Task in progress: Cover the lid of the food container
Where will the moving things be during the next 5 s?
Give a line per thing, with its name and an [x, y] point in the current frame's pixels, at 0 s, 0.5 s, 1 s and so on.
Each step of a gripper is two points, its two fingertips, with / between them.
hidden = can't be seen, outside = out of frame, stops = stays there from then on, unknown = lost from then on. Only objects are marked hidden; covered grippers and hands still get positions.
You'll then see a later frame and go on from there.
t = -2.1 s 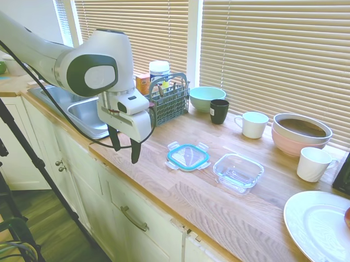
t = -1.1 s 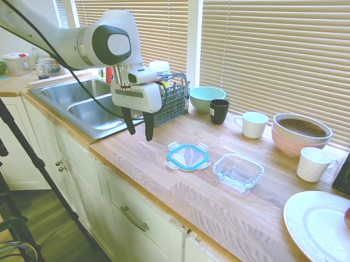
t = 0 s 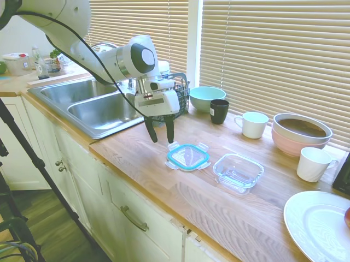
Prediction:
clear lid with blue rim: [188, 157] [188, 157] [188, 157] [188, 157] [188, 157] [188, 157] [189, 158] [192, 159] [192, 157] [192, 152] [191, 147]
gripper: [170, 139]/[156, 138] [172, 145]/[158, 146] [178, 144]/[164, 145] [182, 143]/[168, 144] [185, 141]/[171, 143] [187, 143]/[173, 144] [188, 144]/[174, 146] [185, 146]/[175, 147] [181, 149]/[178, 149] [181, 148]/[181, 148] [181, 131]/[181, 131]

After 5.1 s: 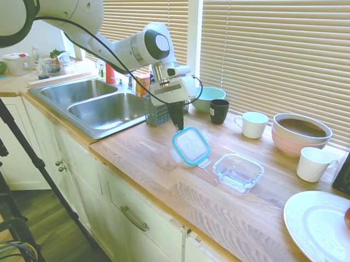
clear lid with blue rim: [191, 146] [185, 139] [181, 133] [186, 133] [196, 136] [203, 138] [208, 140] [213, 143] [216, 145] [222, 146] [227, 152]
gripper: [181, 127]/[181, 127] [177, 119]/[177, 119] [176, 112]/[176, 112] [183, 113]/[183, 113] [194, 116]/[194, 116] [202, 117]/[202, 117] [209, 118]/[209, 118] [213, 122]/[213, 122] [219, 125]/[219, 125] [228, 127]/[228, 127] [241, 134]/[241, 134]

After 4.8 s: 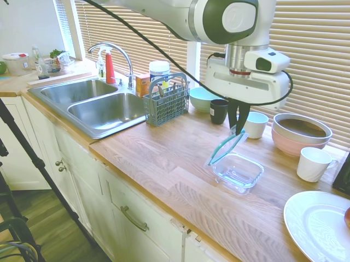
clear lid with blue rim: [226, 148] [227, 157] [232, 162] [240, 166] [245, 168] [251, 171] [253, 171] stops
glass food container: [238, 173] [239, 174] [240, 175] [242, 176] [245, 176] [250, 177] [252, 176] stops
gripper: [236, 131]/[236, 131] [244, 142]/[244, 142] [252, 160]/[252, 160] [263, 171]/[263, 171] [269, 175]/[269, 175] [275, 182]/[275, 182] [276, 181]/[276, 181] [277, 180]/[277, 180] [277, 180]/[277, 180] [283, 175]/[278, 172] [287, 147]/[271, 140]

